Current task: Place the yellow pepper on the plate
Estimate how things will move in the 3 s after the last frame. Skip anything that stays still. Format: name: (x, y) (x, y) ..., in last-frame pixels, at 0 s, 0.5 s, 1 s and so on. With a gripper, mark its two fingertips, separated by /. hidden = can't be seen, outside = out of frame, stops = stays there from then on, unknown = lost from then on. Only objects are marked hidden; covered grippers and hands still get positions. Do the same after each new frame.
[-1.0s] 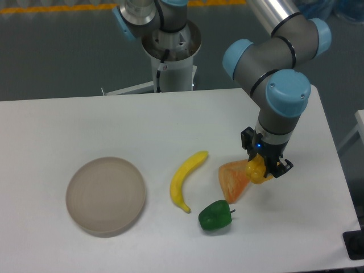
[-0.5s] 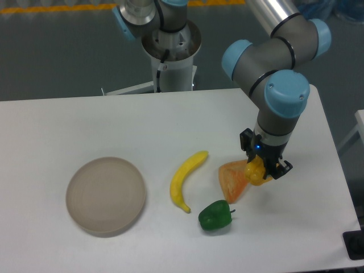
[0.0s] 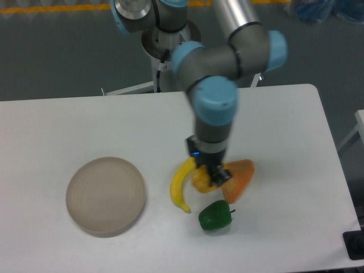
yellow pepper: (207, 179) (146, 185) (122, 188) (115, 191) stops
gripper: (210, 180)/(202, 171) (142, 189)/(136, 180) (117, 193)/(109, 180) (114, 201)/(99, 176) (172, 197)/(149, 175) (247, 182)/(222, 160) (267, 171)/(244, 148)

